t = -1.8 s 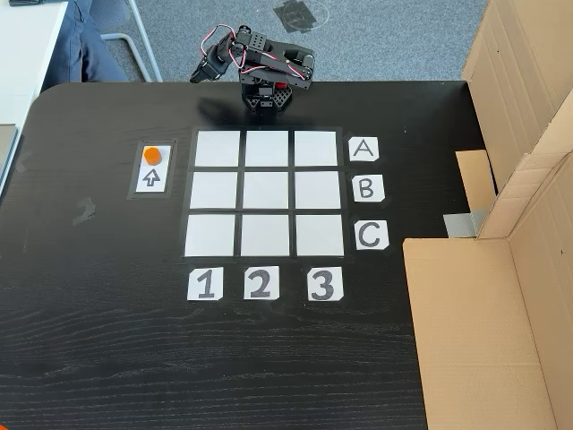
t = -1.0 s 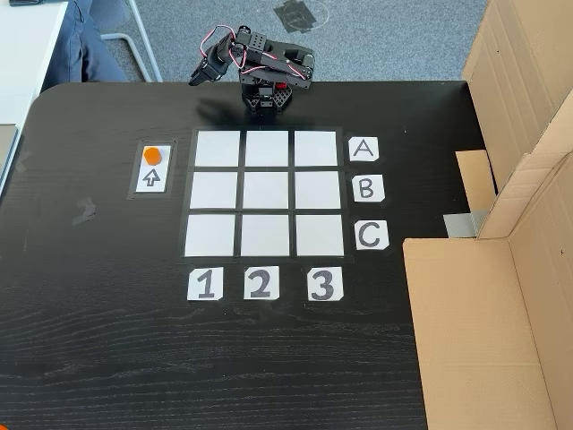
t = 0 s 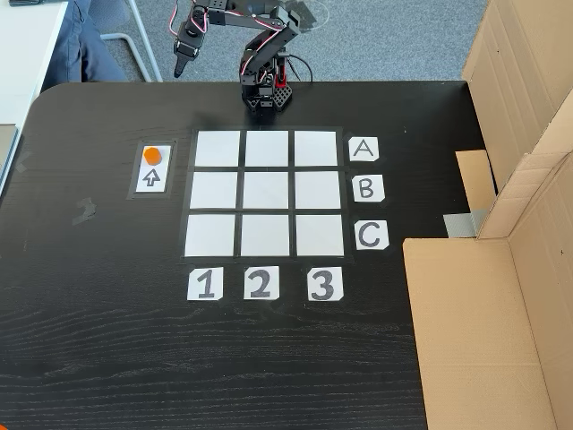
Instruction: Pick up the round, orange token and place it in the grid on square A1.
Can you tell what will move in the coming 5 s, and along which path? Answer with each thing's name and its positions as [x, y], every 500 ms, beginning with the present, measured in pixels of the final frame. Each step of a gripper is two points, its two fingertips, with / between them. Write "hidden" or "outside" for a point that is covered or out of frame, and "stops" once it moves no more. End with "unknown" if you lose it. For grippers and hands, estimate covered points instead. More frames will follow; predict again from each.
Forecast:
gripper: [179, 66]/[176, 76] [164, 84]/[162, 97] [152, 102]/[151, 119] [147, 119]/[147, 138] [142, 126]/[143, 148] [142, 137]/[144, 159] [145, 144]/[149, 166] [150, 149]/[155, 172] [153, 152]/[159, 174] [154, 152]/[159, 172] [154, 153]/[157, 165]

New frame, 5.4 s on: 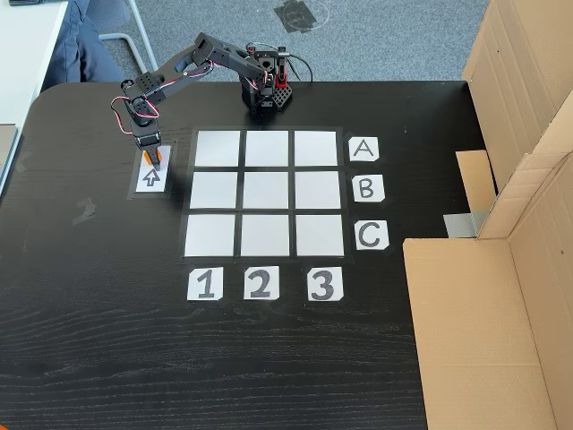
round orange token: [152, 156] [149, 155] [140, 146] [146, 108] [187, 102] [207, 117] [213, 129] [215, 137] [216, 140] stops
gripper: [154, 153]/[158, 169] [153, 153]/[156, 162] [144, 144]/[146, 153] [151, 108]/[153, 117] [191, 103]/[194, 111] [214, 117]/[219, 125] [214, 131]/[220, 139] [215, 136]/[221, 143] [216, 139]/[223, 146] [217, 140]/[224, 148] [205, 134]/[218, 151]

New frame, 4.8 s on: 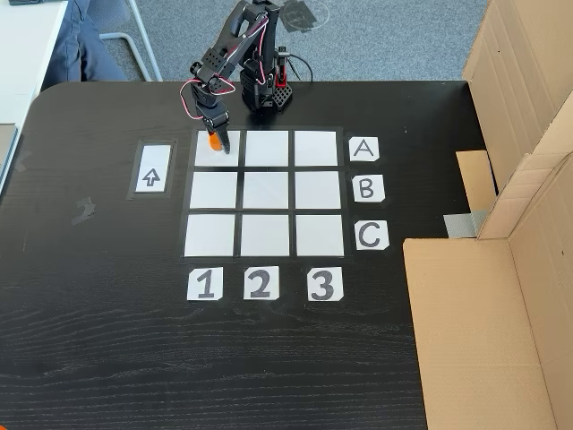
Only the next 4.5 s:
gripper: [212, 137]/[226, 153] [185, 120]/[193, 139] [159, 80]/[159, 99] [172, 40]/[165, 57] [187, 58]/[181, 72] [193, 69]/[189, 76] [194, 76]/[194, 76] stops

